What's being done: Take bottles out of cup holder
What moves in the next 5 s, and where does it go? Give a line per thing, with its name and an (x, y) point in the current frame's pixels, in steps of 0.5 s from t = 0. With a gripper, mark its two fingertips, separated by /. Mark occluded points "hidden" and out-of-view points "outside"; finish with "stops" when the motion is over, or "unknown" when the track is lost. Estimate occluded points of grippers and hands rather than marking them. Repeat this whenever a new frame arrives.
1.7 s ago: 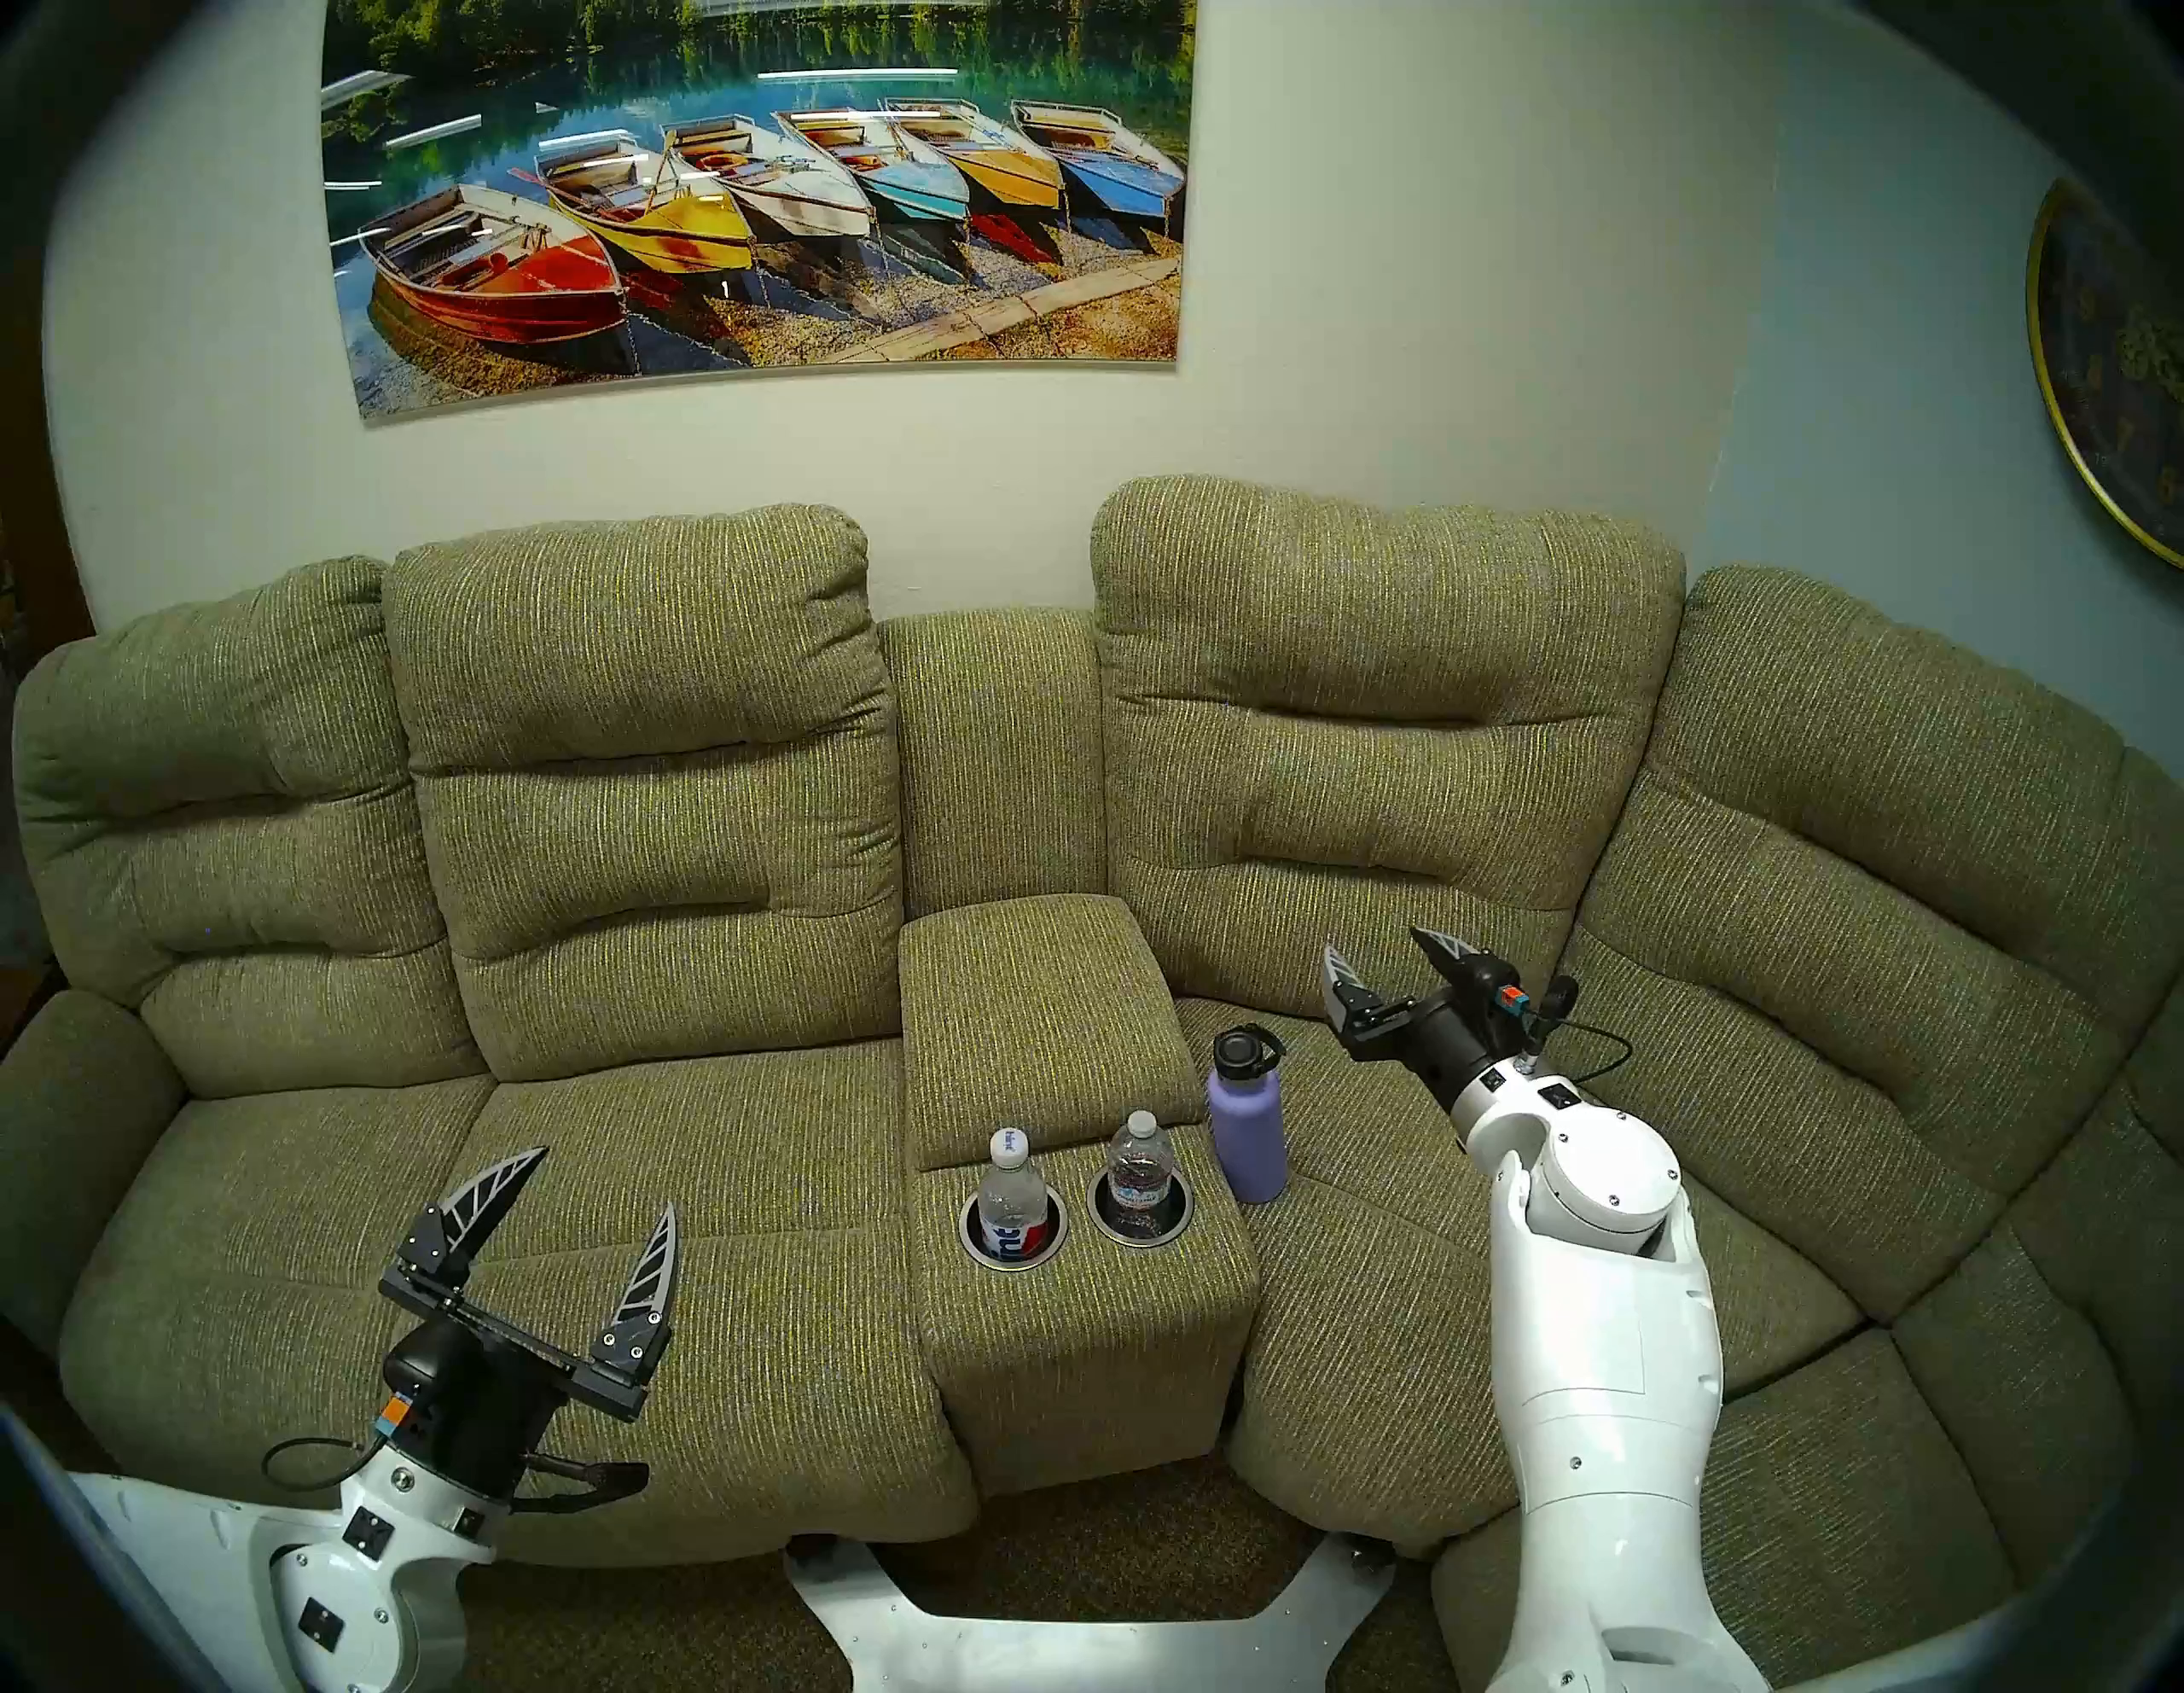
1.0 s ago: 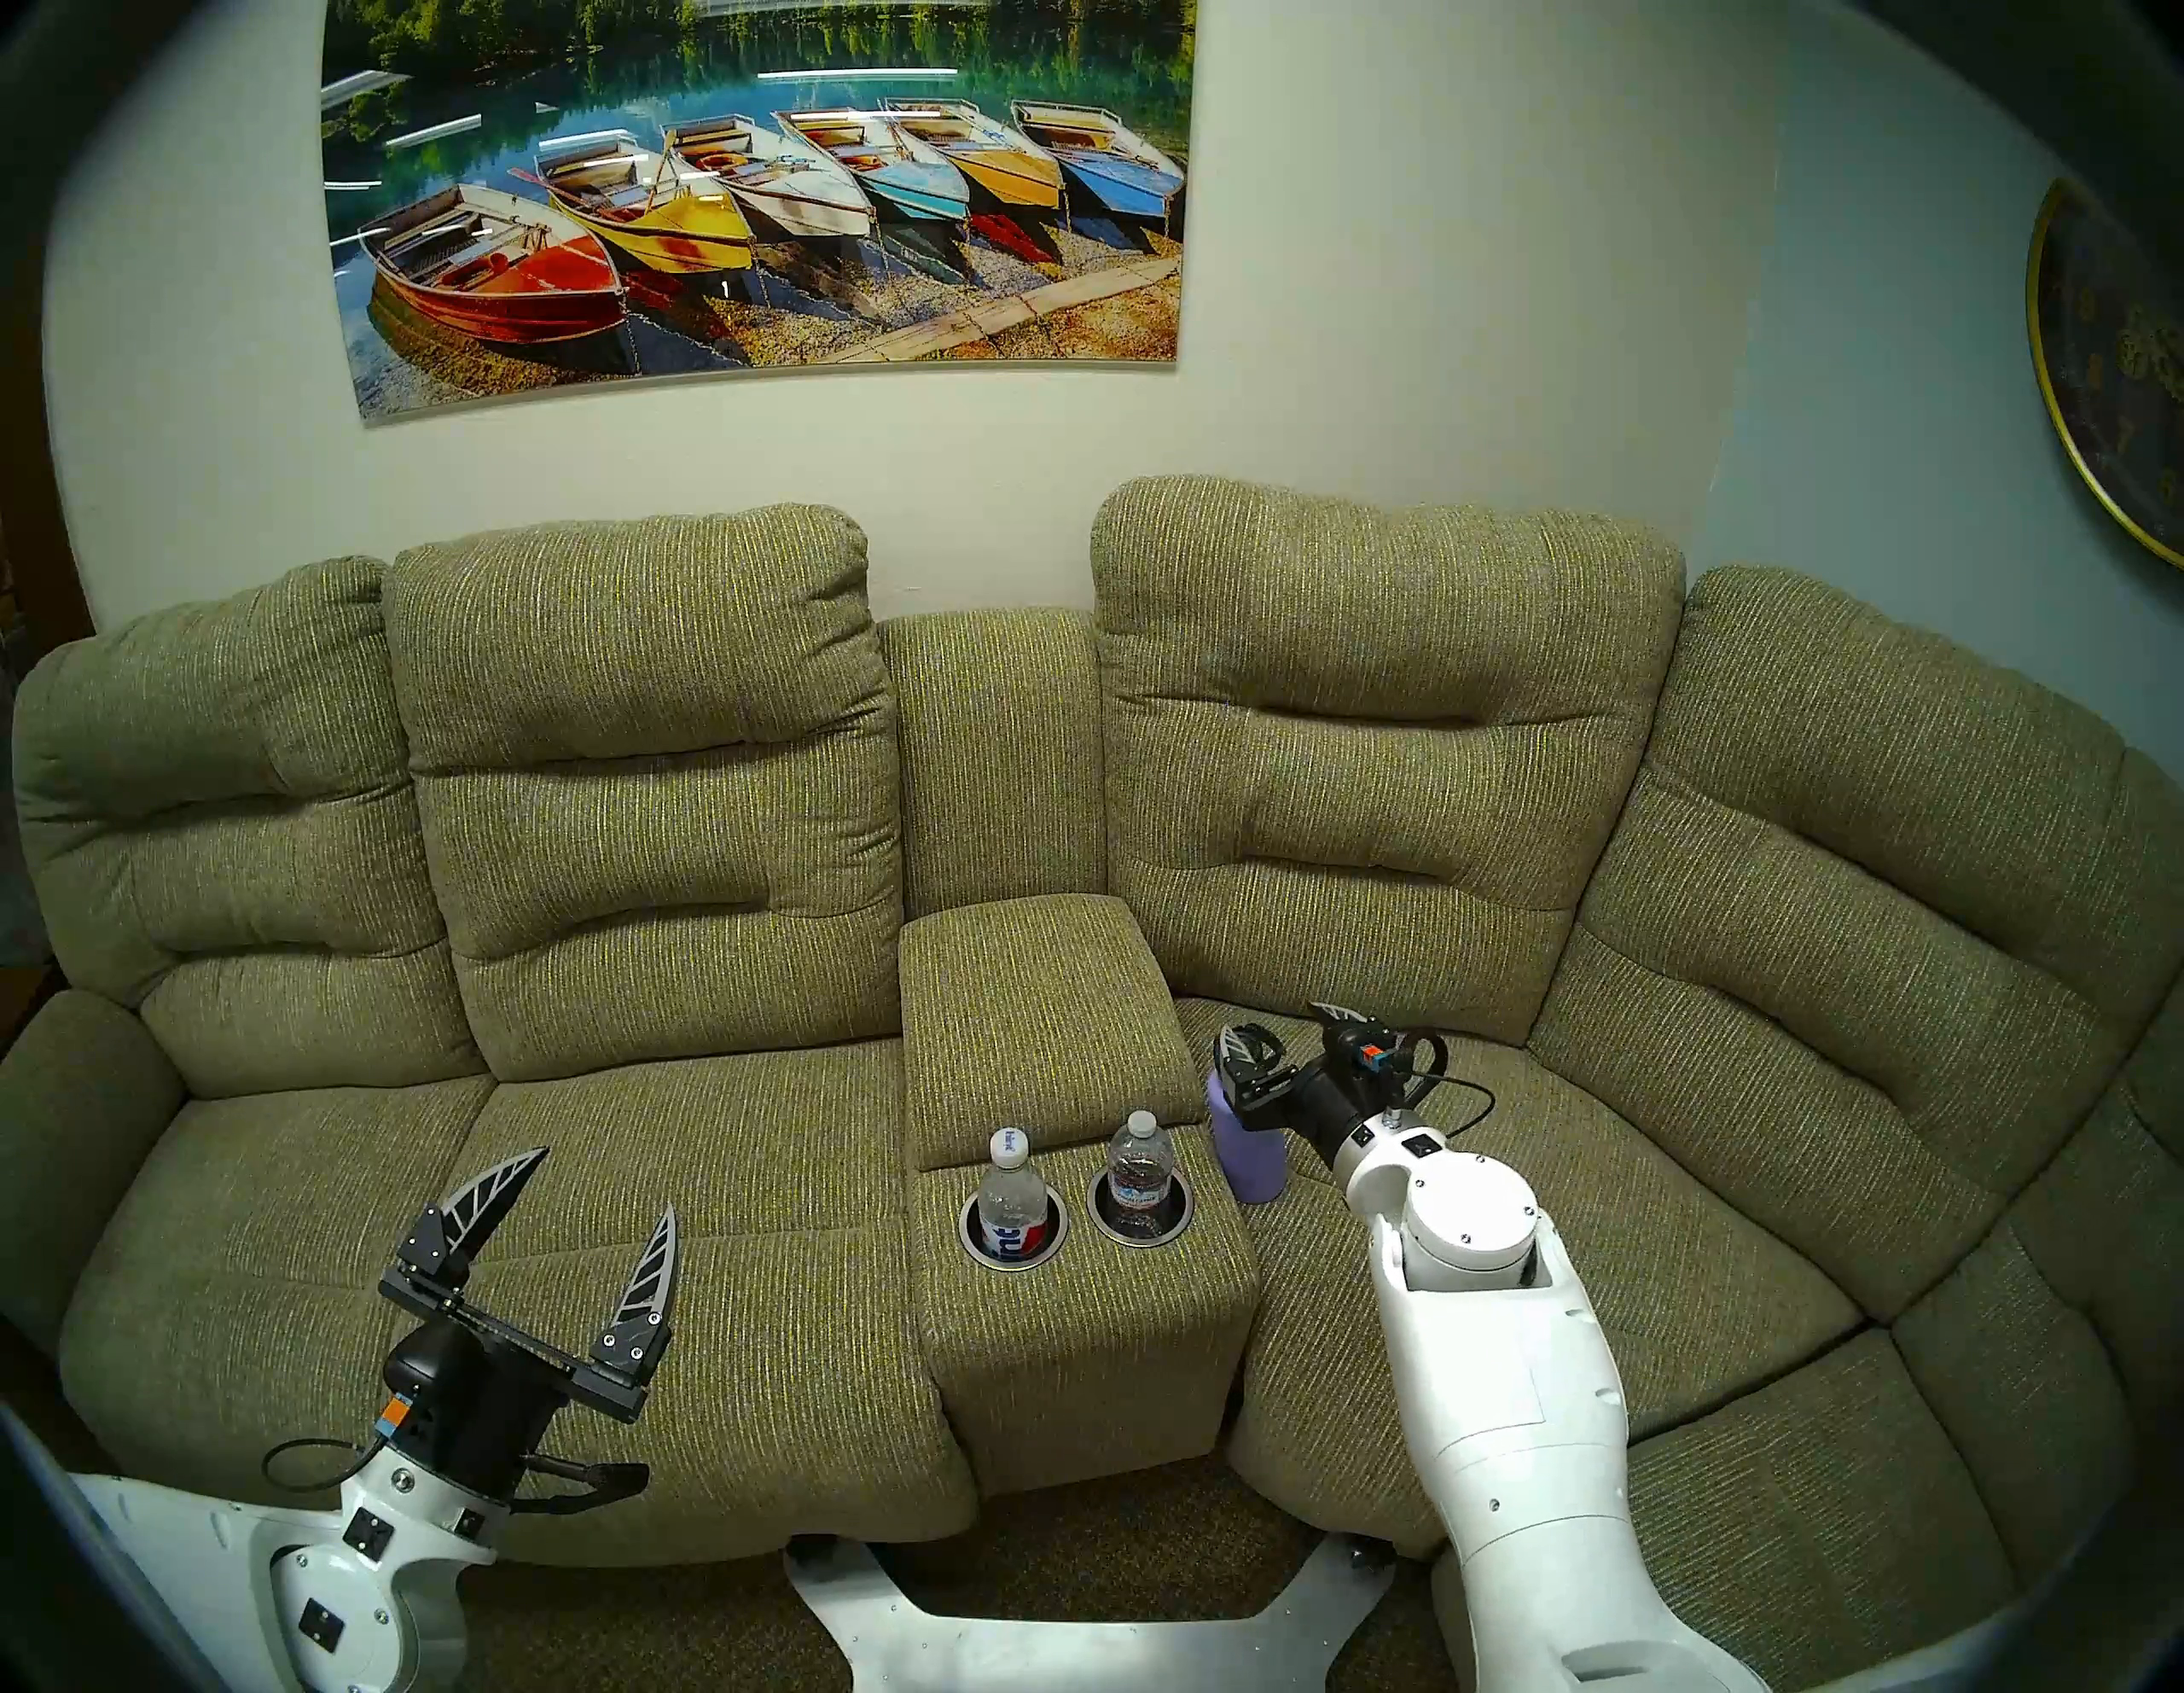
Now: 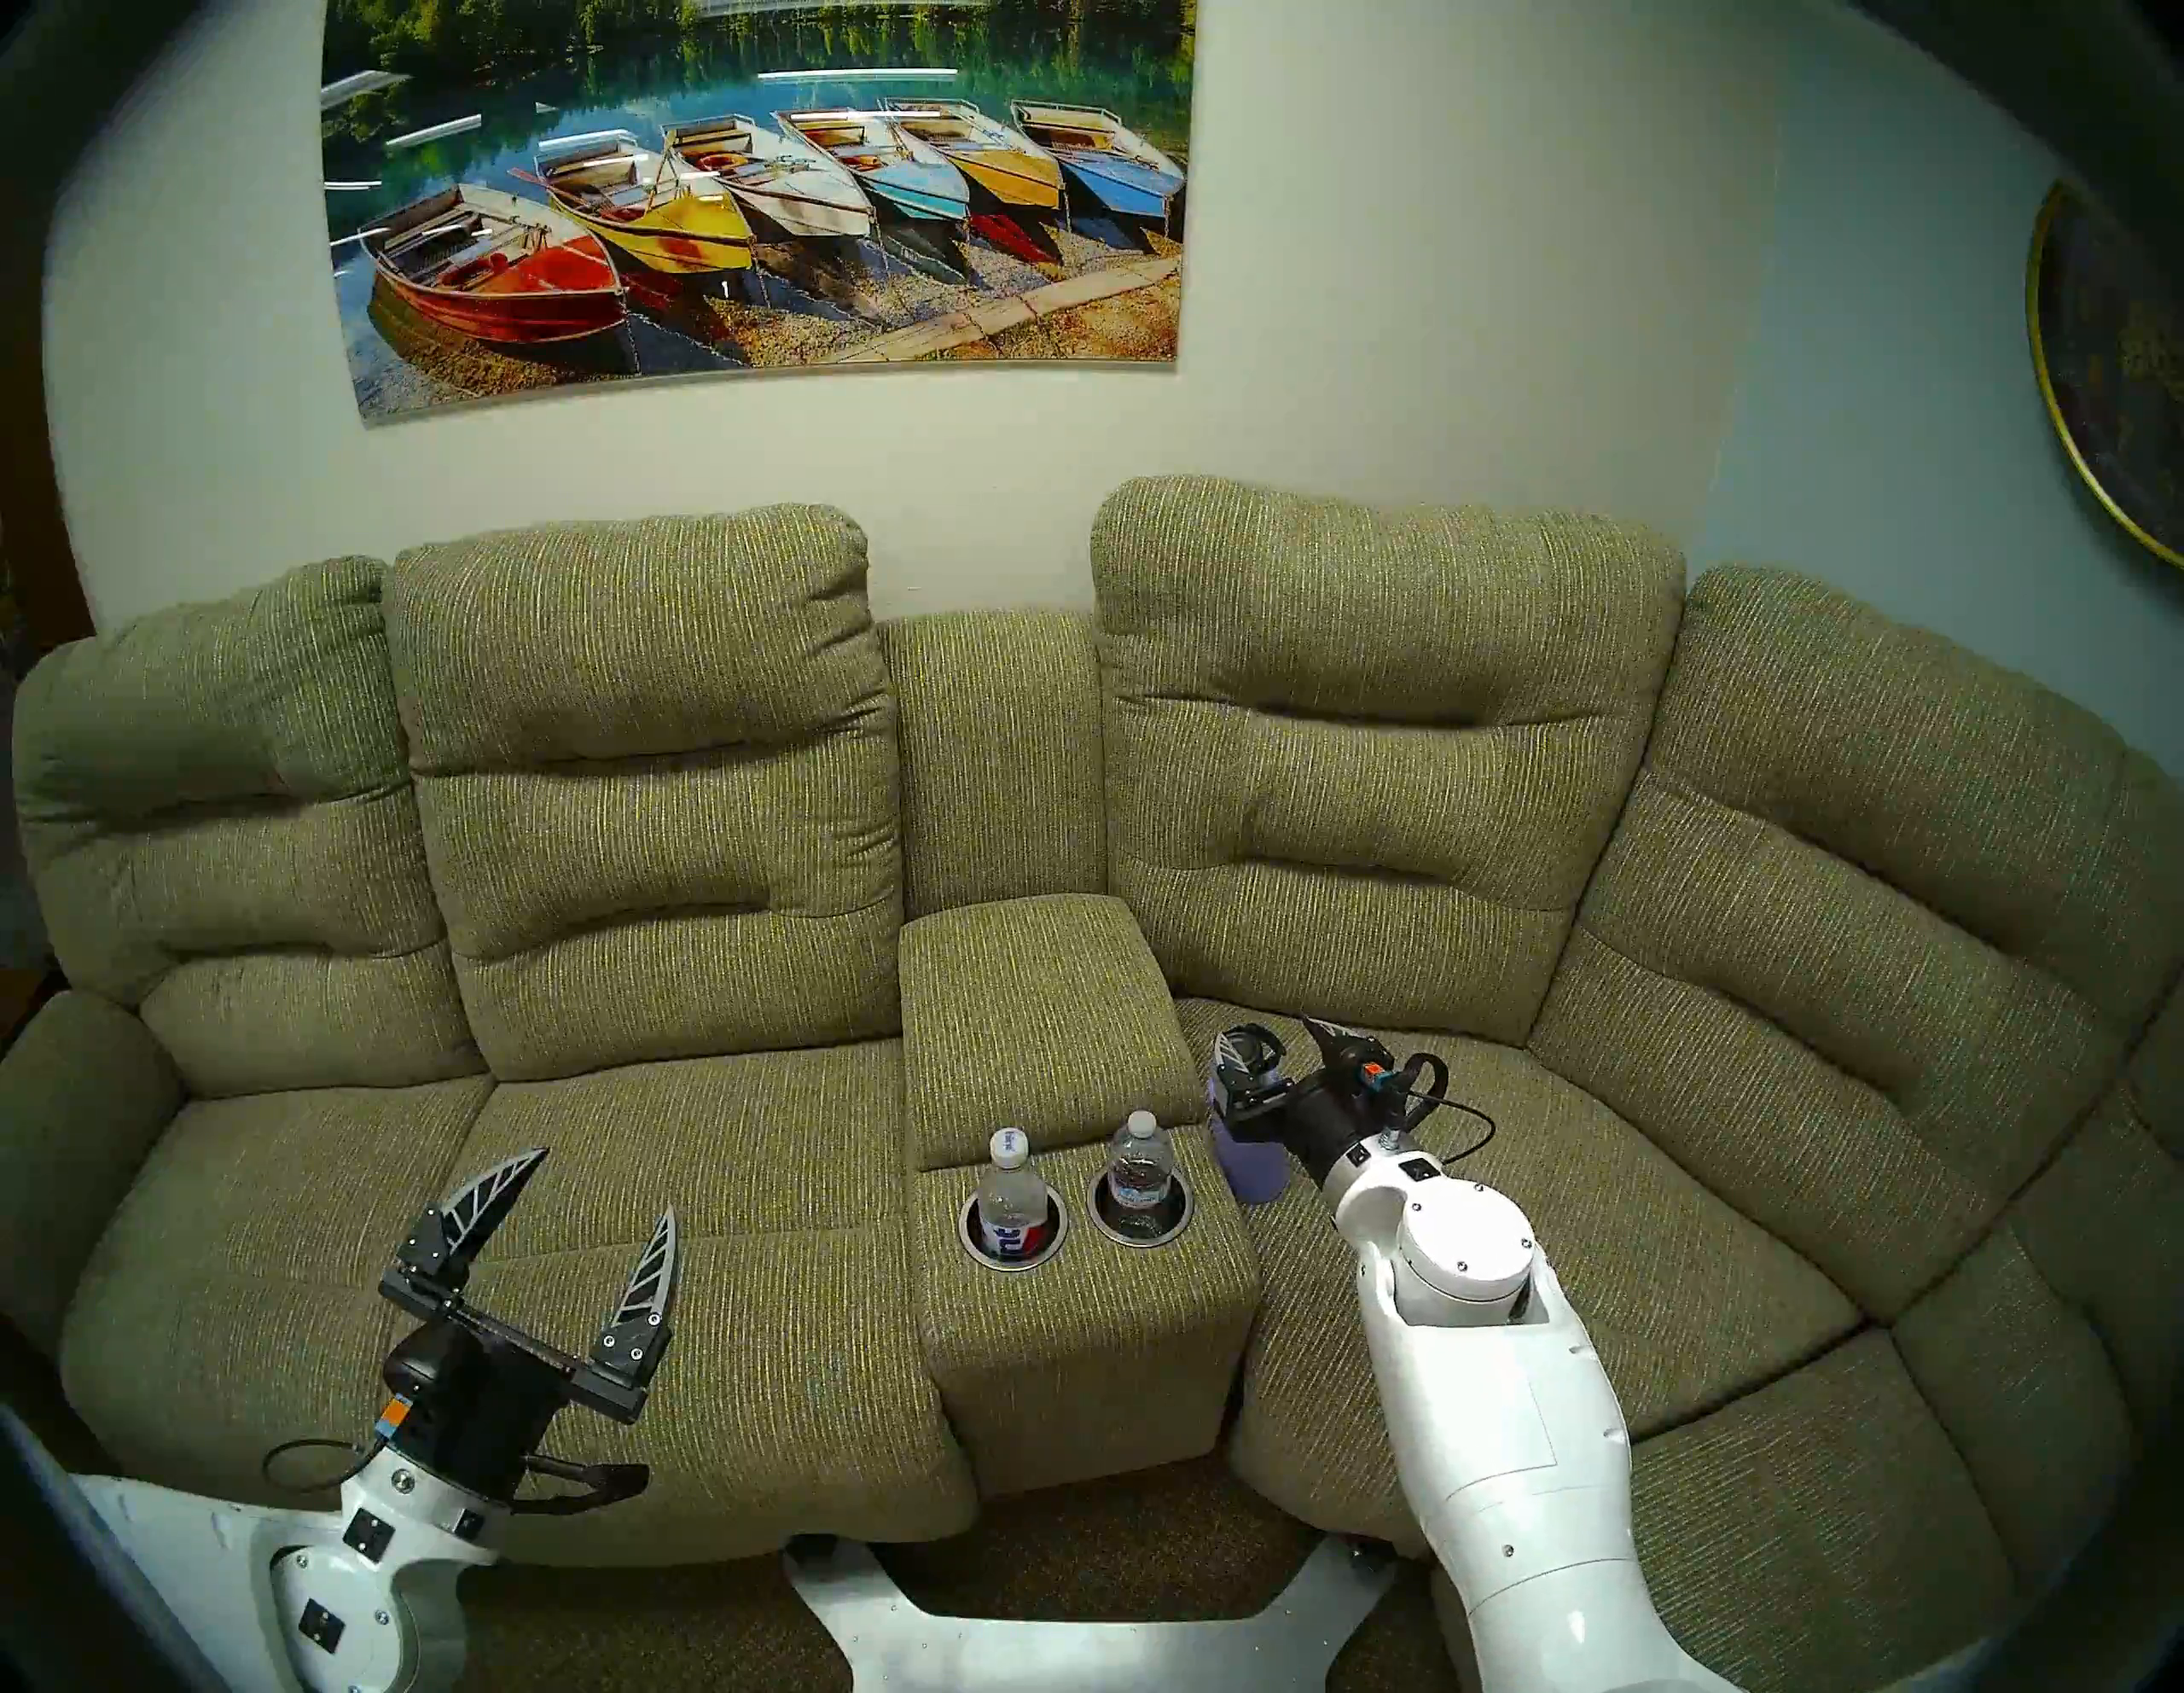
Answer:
robot's right gripper: (1302, 1020)/(1219, 1036) (1305, 1016)/(1222, 1030) (1230, 1017)/(1147, 1039) (1219, 1044)/(1137, 1063) (1195, 1053)/(1113, 1071) (1191, 1090)/(1113, 1107) (1203, 1087)/(1128, 1104) (1188, 1082)/(1117, 1100) (1165, 1080)/(1095, 1102) (1158, 1088)/(1088, 1110) (1151, 1102)/(1081, 1123)

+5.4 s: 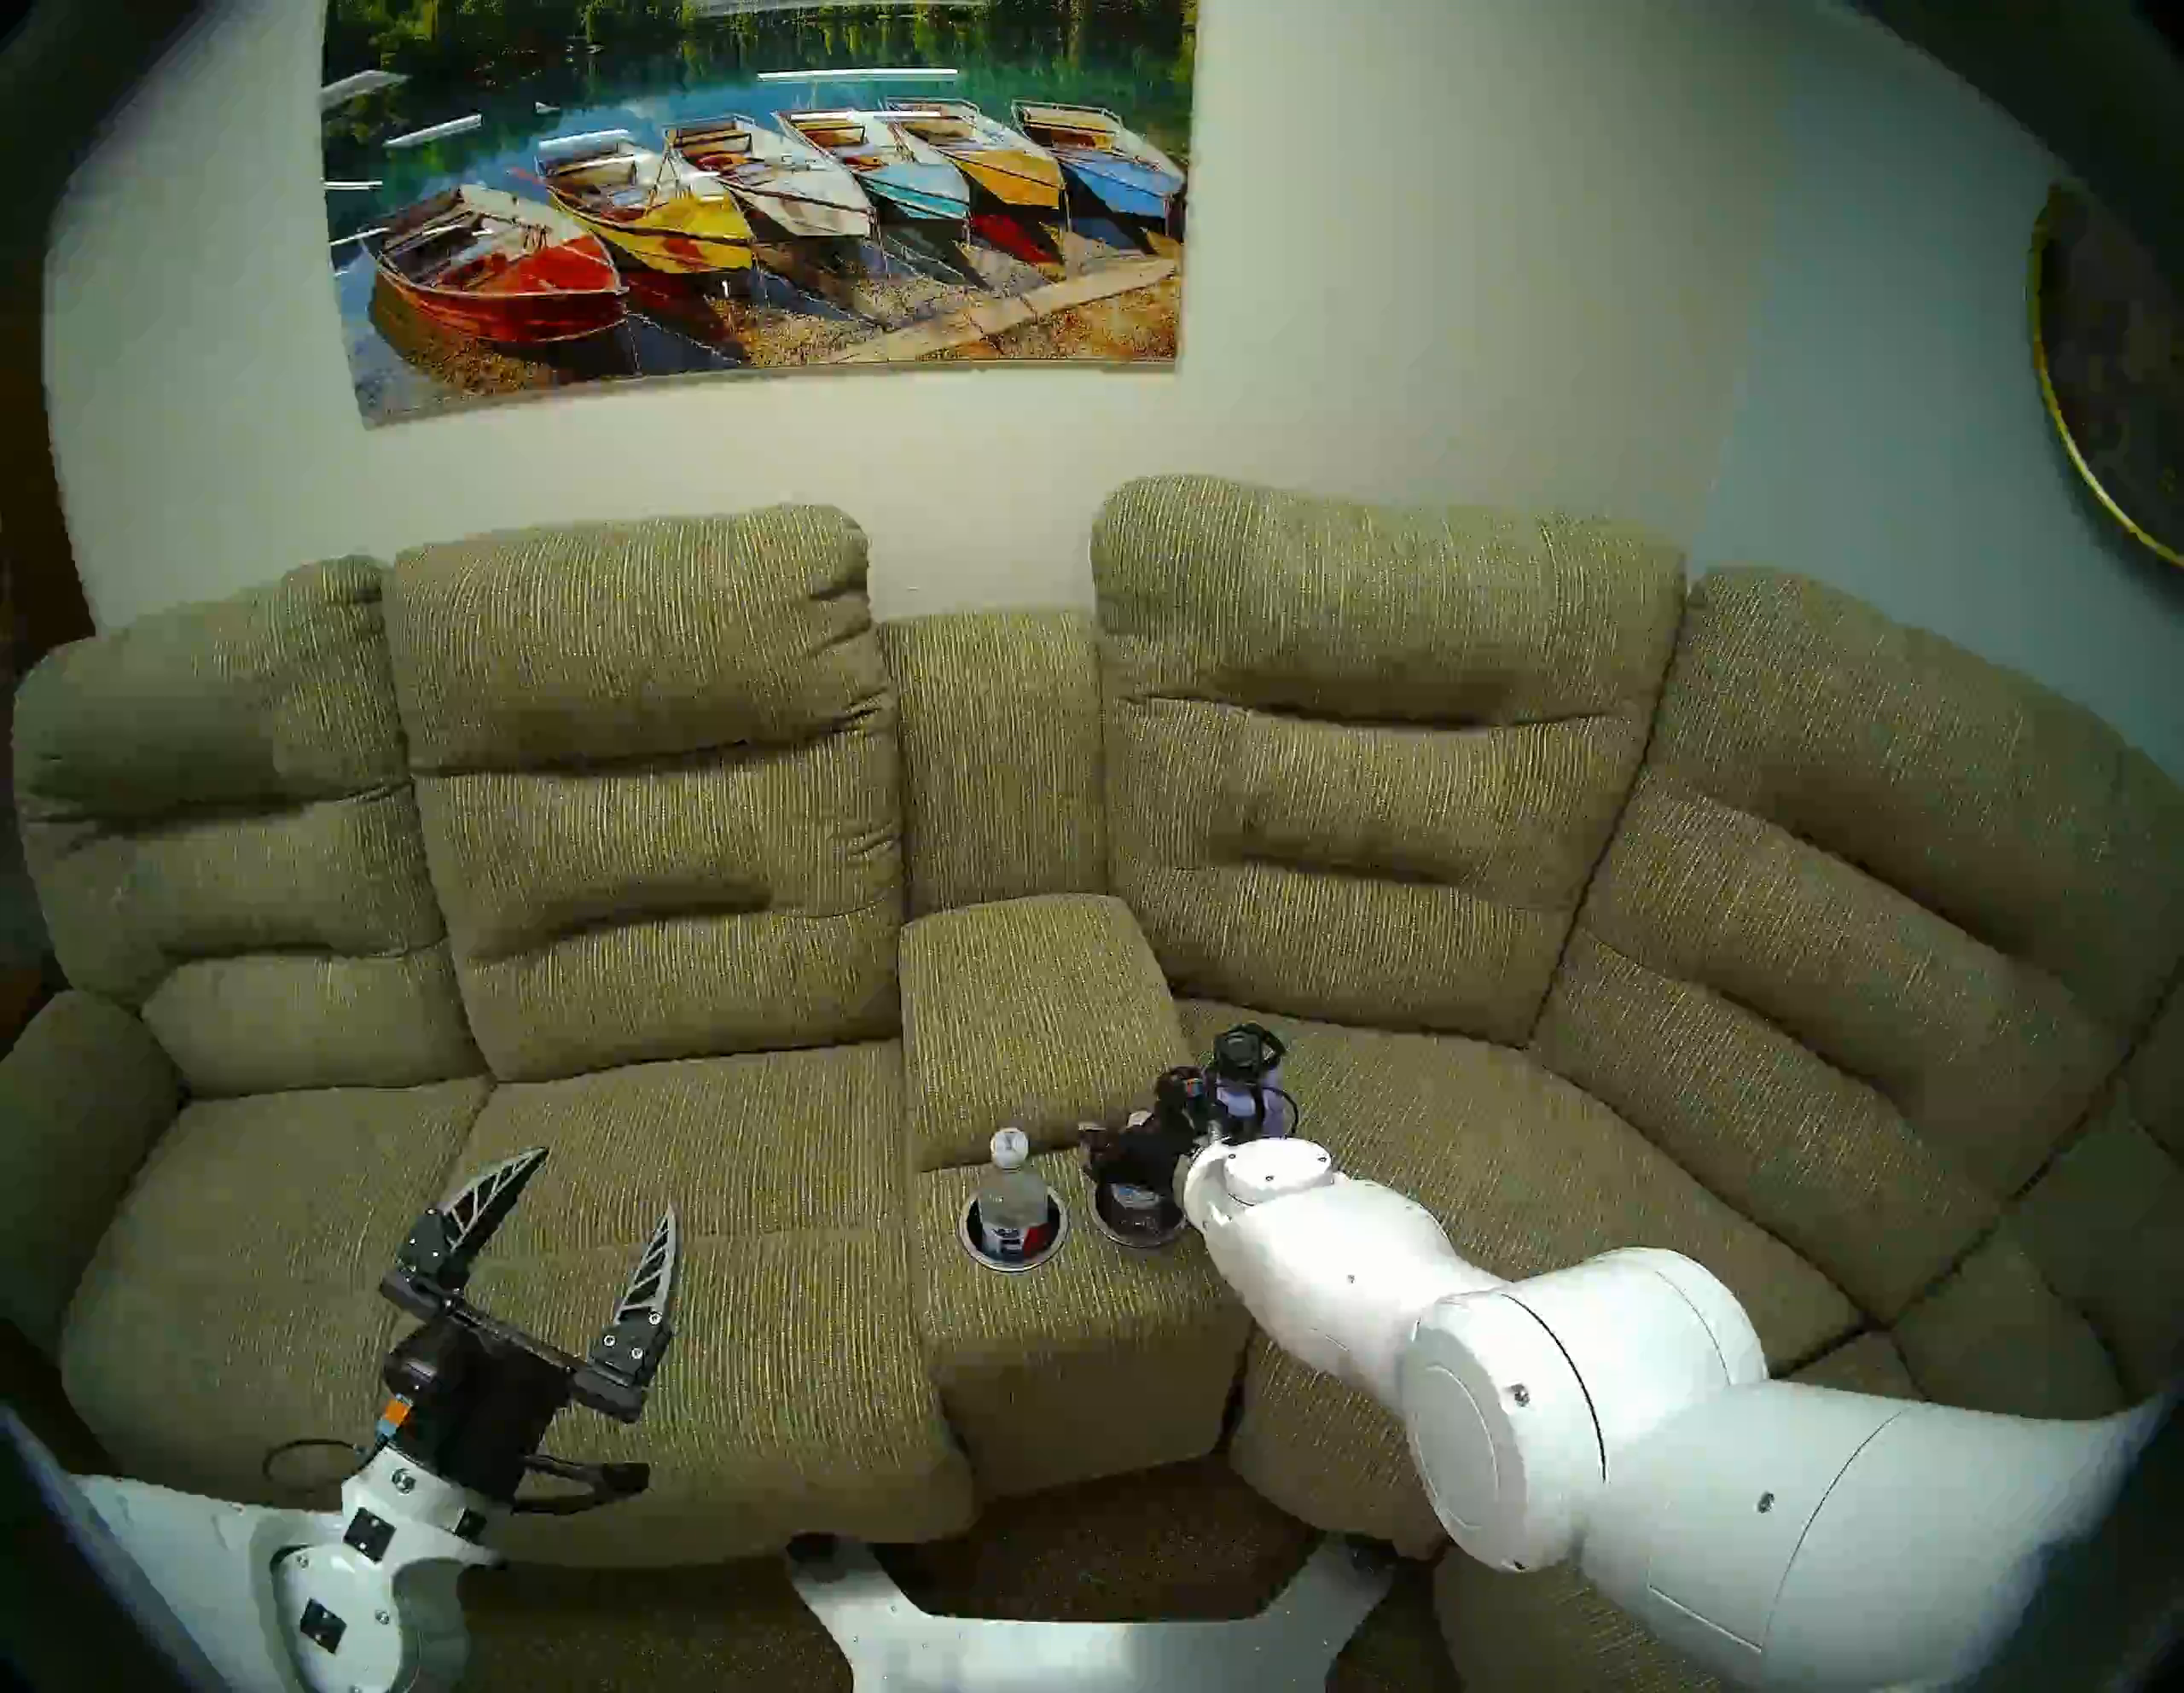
clear plastic water bottle: (1140, 1178) (1140, 1173) (1136, 1165) (1125, 1138) (1125, 1082) (1148, 1001) (1221, 934) (1348, 915) (1361, 1003) (1373, 1091) (1378, 1118)
robot's right gripper: (1155, 1104)/(1085, 1123) (1130, 1101)/(1116, 1105) (1125, 1099)/(1112, 1103) (1108, 1053)/(1095, 1057) (1100, 983)/(1087, 987) (1134, 898)/(1121, 902) (1210, 813)/(1196, 816) (1356, 818)/(1342, 821) (1416, 922)/(1401, 925) (1395, 1031)/(1381, 1033) (1374, 1048)/(1360, 1050)

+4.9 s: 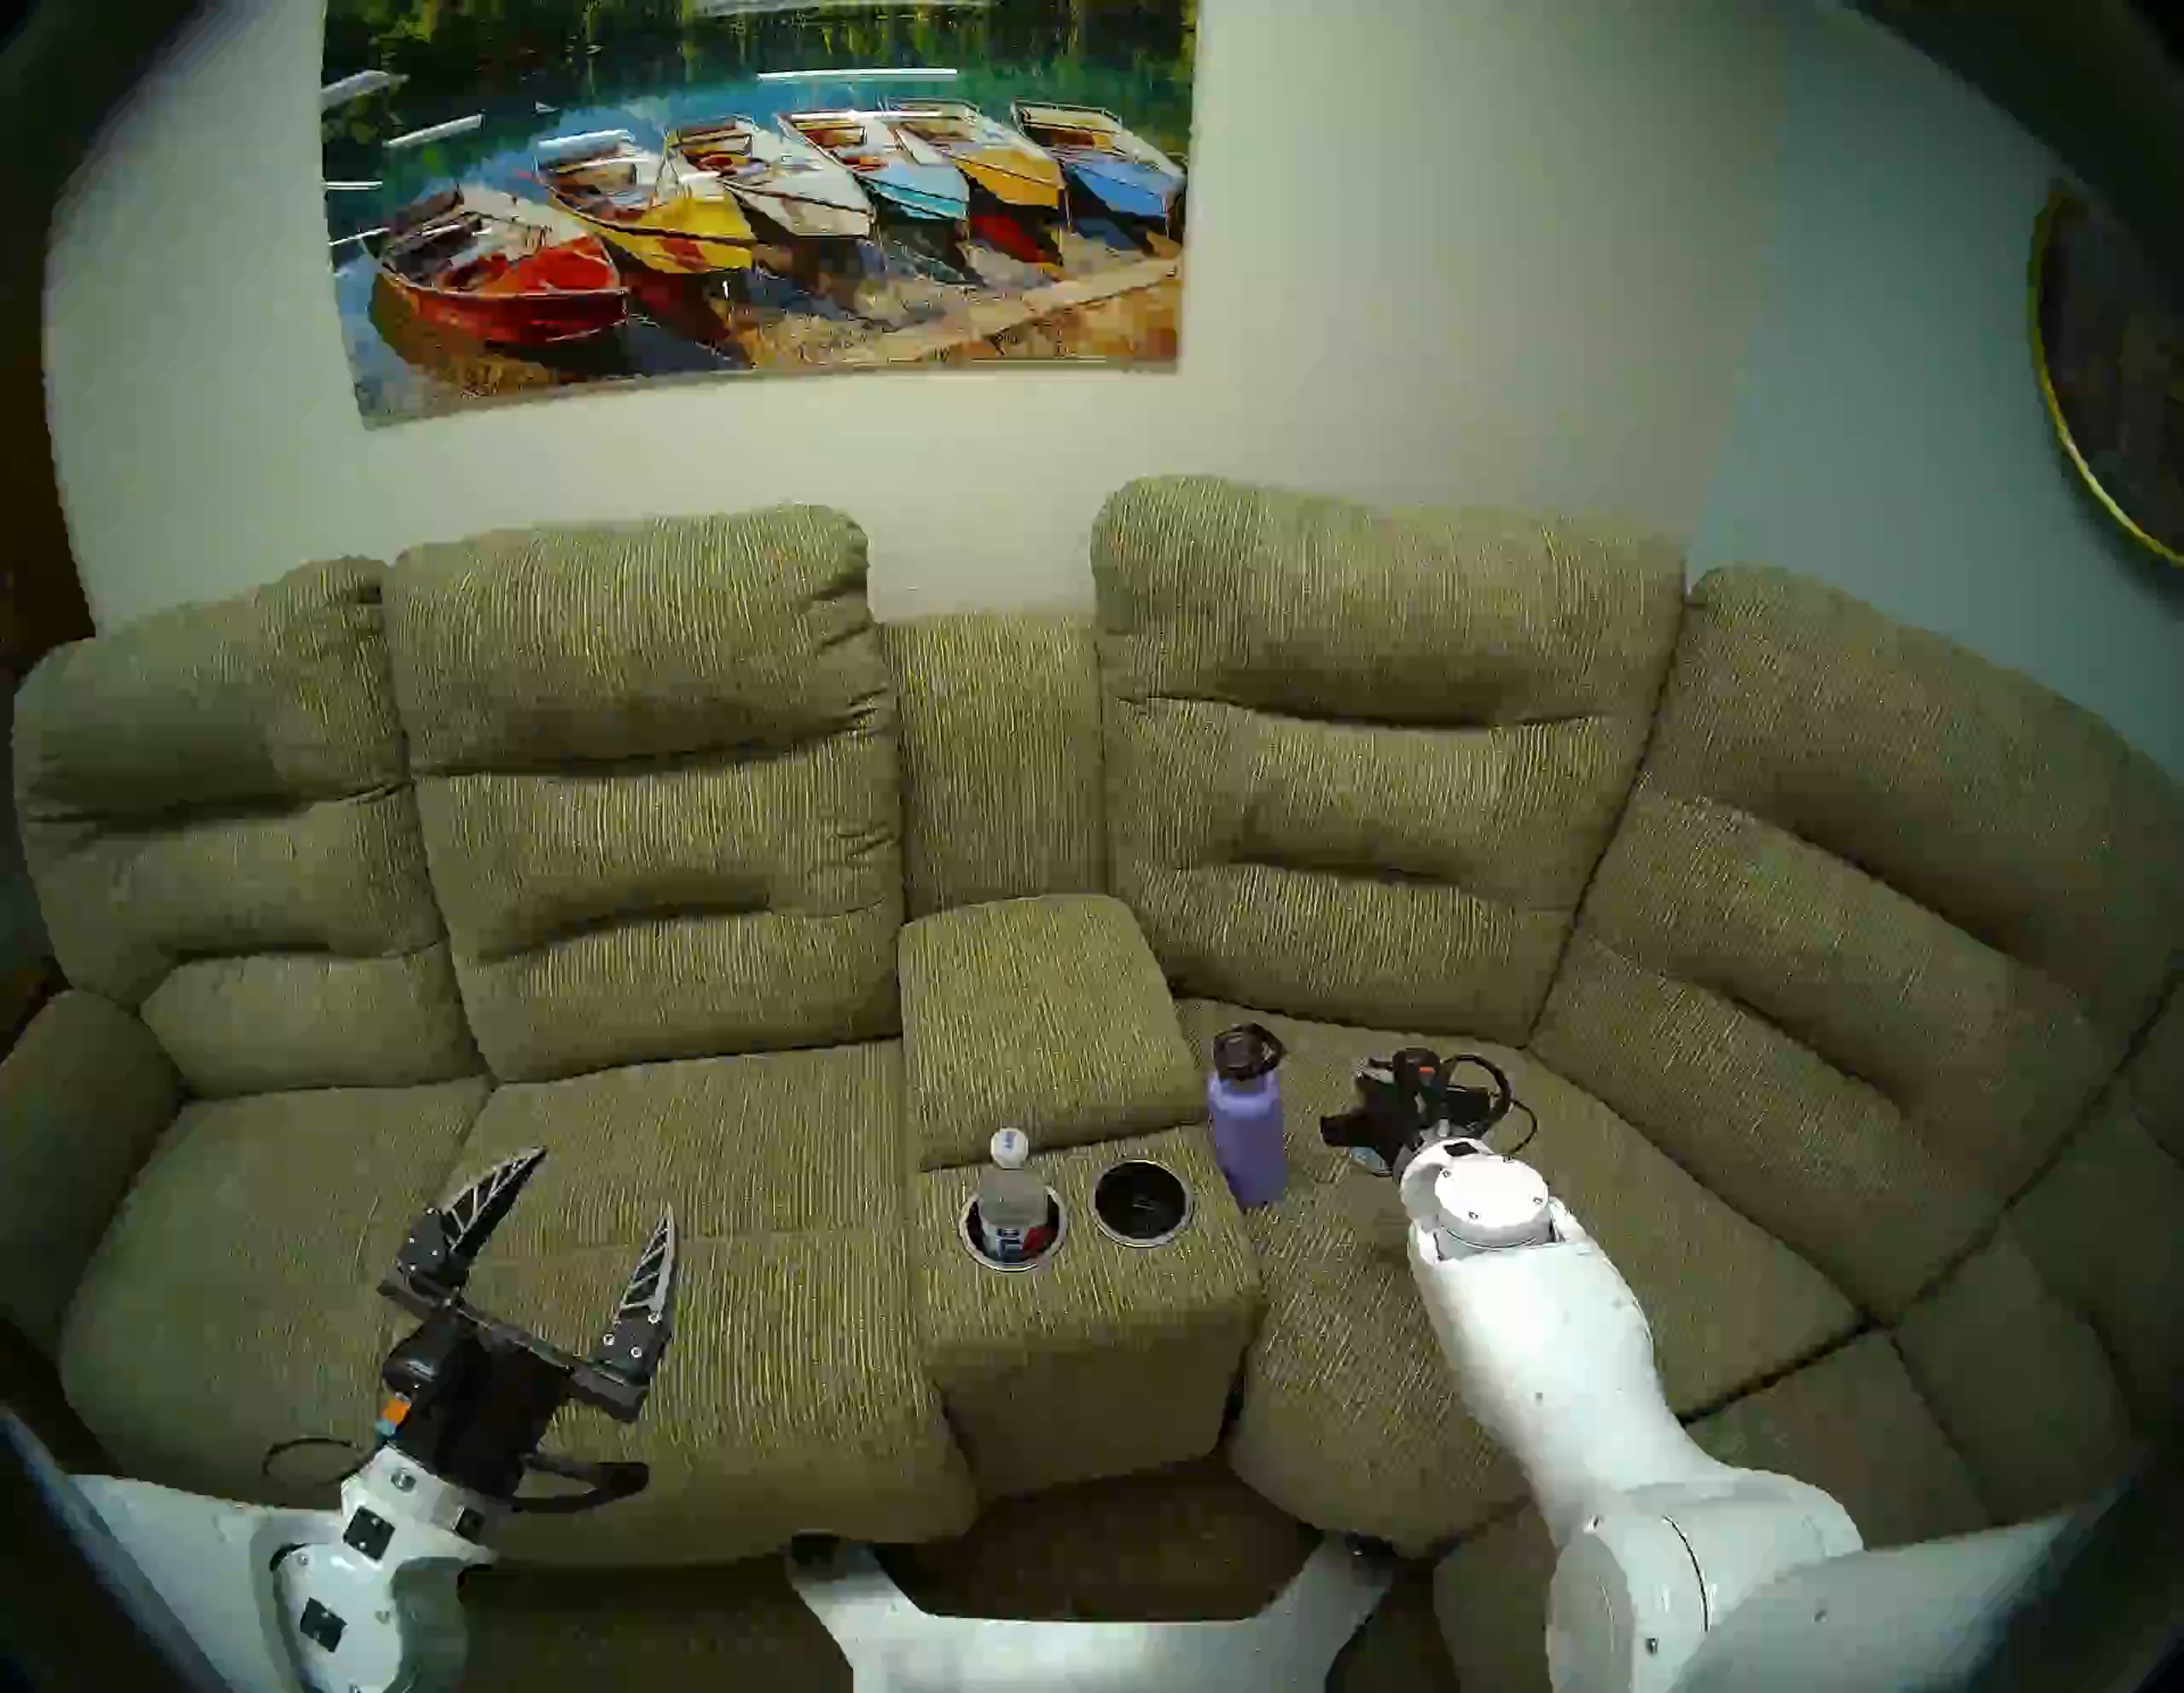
clear plastic water bottle: (1375, 1123) (1389, 1099) (1403, 1068) (1408, 1062) (1416, 1066) (1416, 1068) hidden hidden hidden hidden hidden
robot's left gripper: (547, 1154)/(670, 1206) (547, 1154)/(670, 1206) (547, 1154)/(670, 1206) (547, 1154)/(670, 1206) (547, 1154)/(670, 1206) (547, 1154)/(670, 1206) (547, 1154)/(670, 1206) (547, 1154)/(670, 1206) (609, 1144)/(725, 1206) (704, 1128)/(808, 1190) (752, 1151)/(848, 1204)
robot's right gripper: (1373, 1057)/(1360, 1060) (1389, 1023)/(1375, 1024) (1401, 971)/(1387, 972) (1463, 883)/(1385, 894) (1396, 851)/(1317, 868) (1317, 896)/(1240, 923) (1344, 915)/(1263, 943) (1358, 916)/(1273, 946) (1367, 927)/(1280, 958) (1374, 938)/(1286, 968) (1381, 962)/(1291, 991)

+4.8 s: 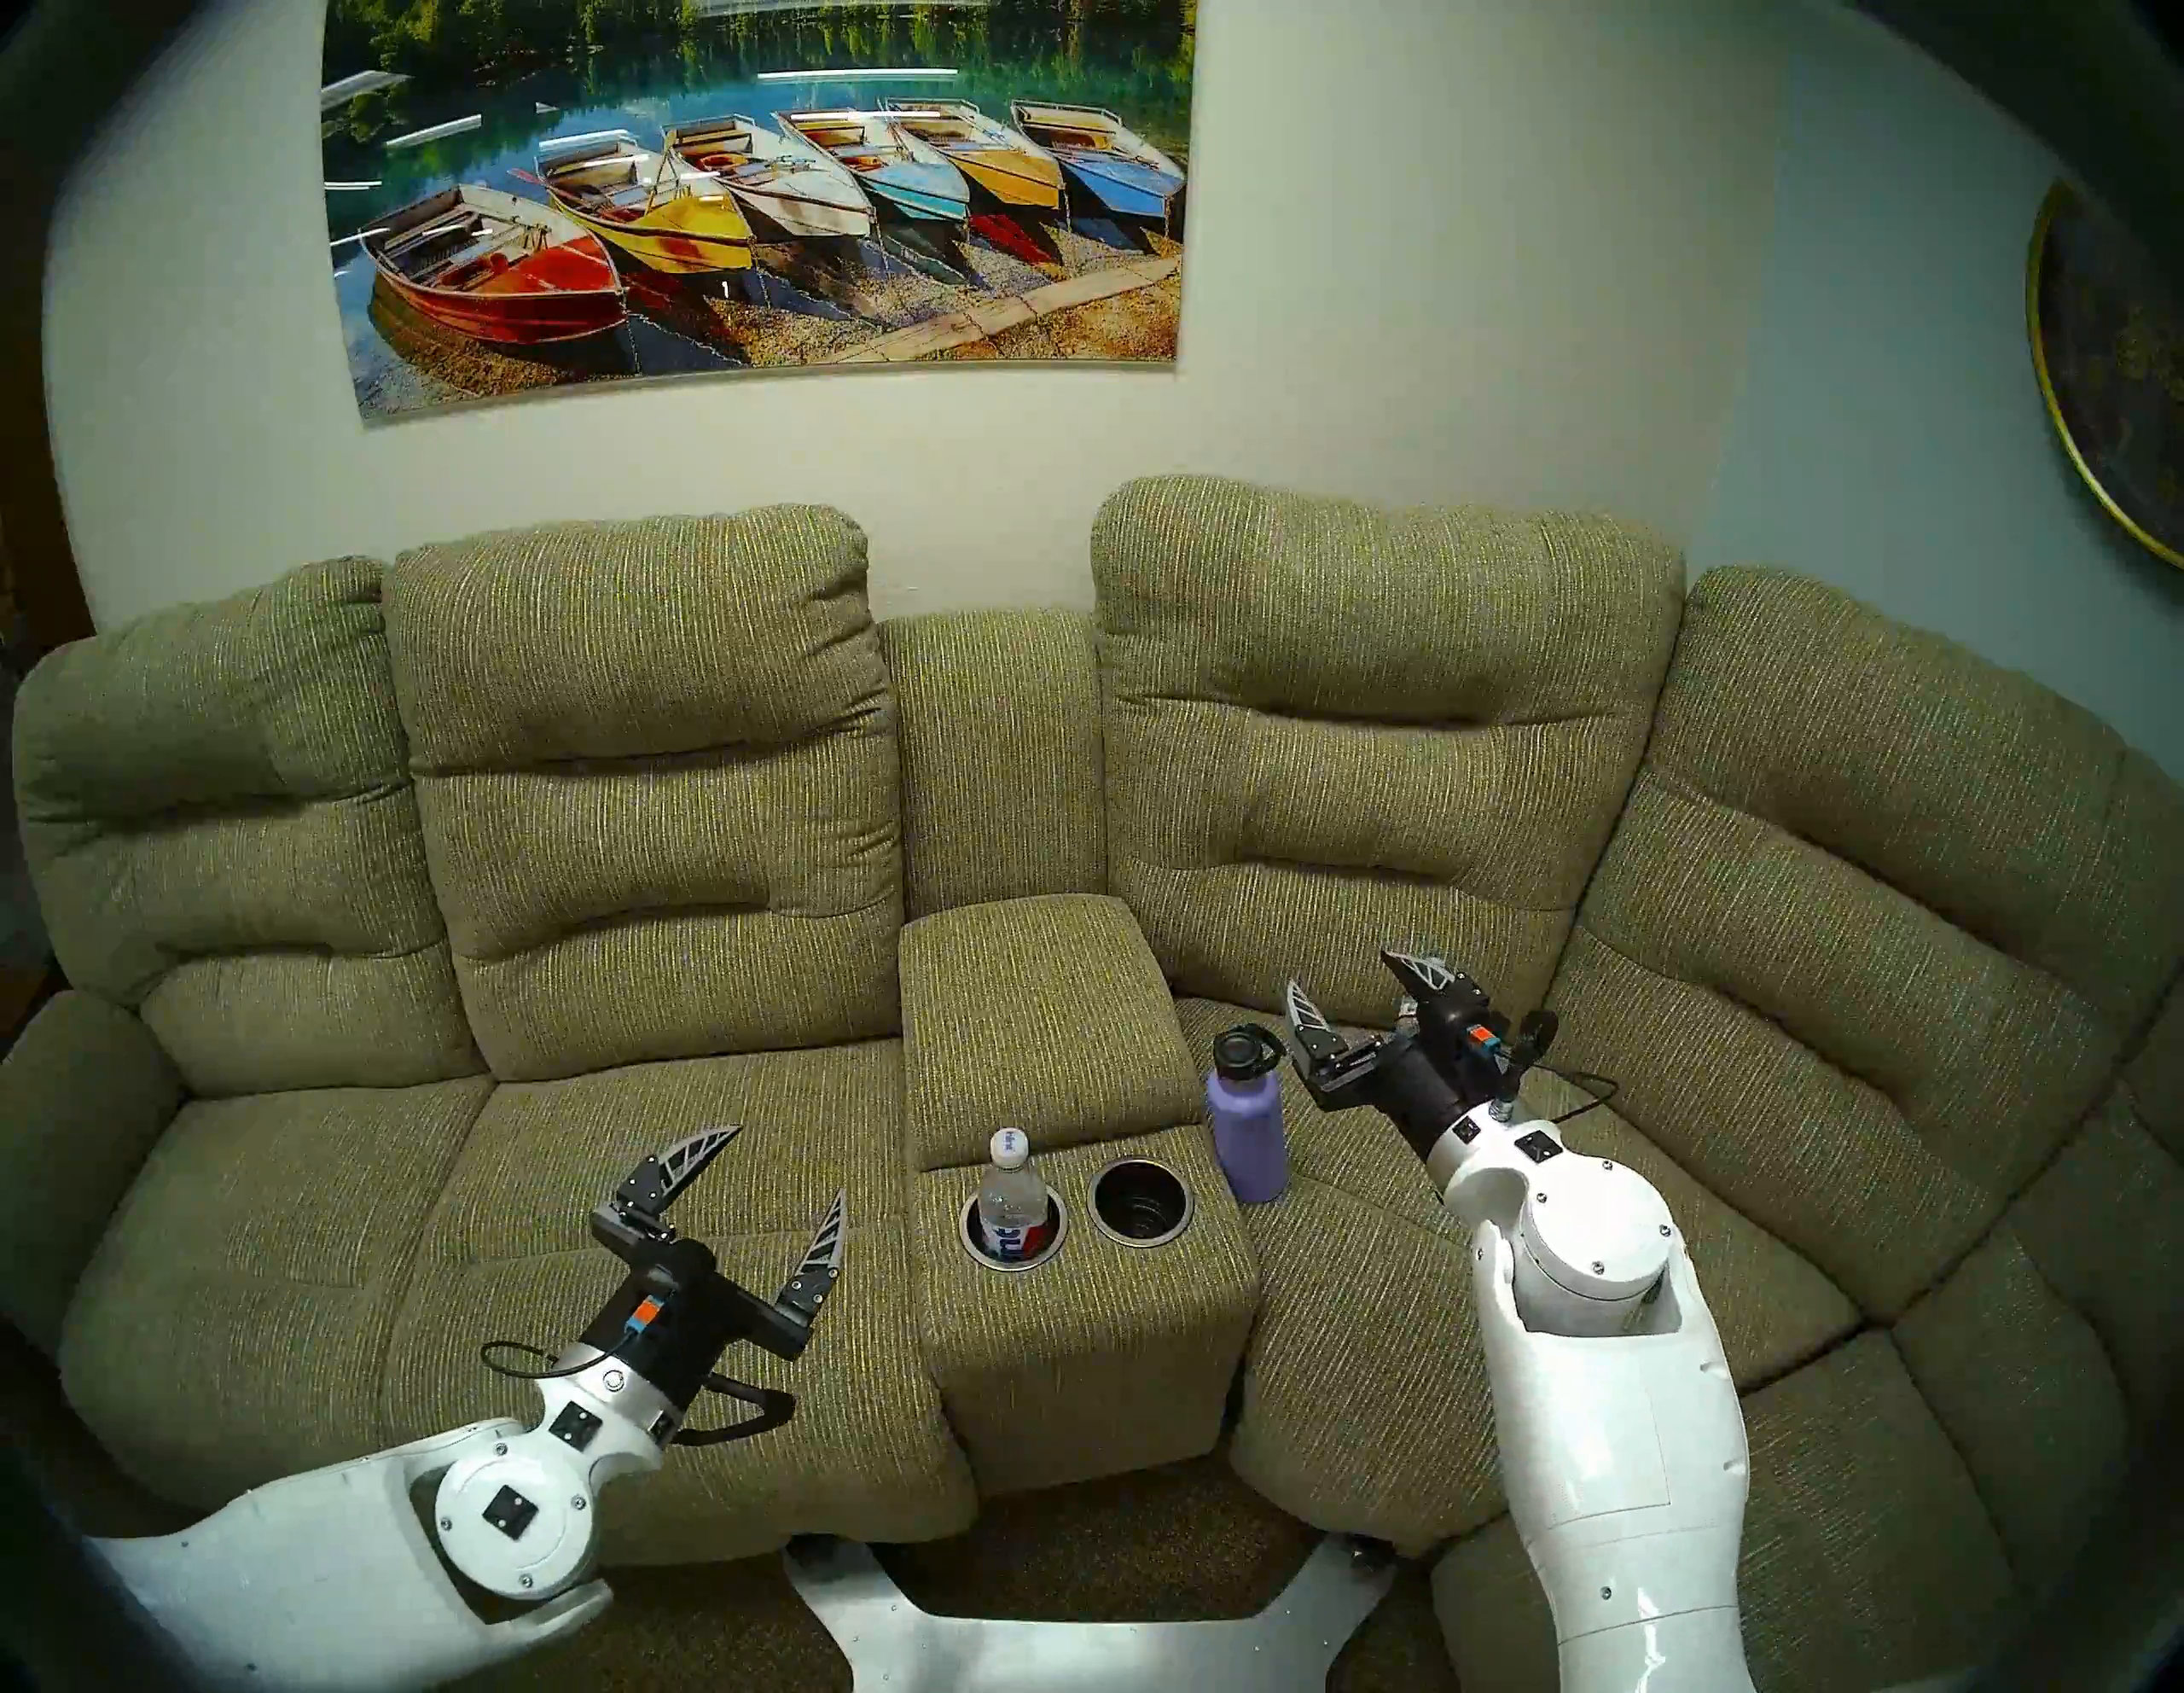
robot's left gripper: (741, 1131)/(840, 1190) (782, 1181)/(871, 1231) (830, 1142)/(912, 1189) (854, 1119)/(936, 1163) (893, 1122)/(970, 1171) (902, 1119)/(974, 1164) (964, 1094)/(1036, 1144) (941, 1113)/(1011, 1159) (961, 1110)/(1028, 1159) stops

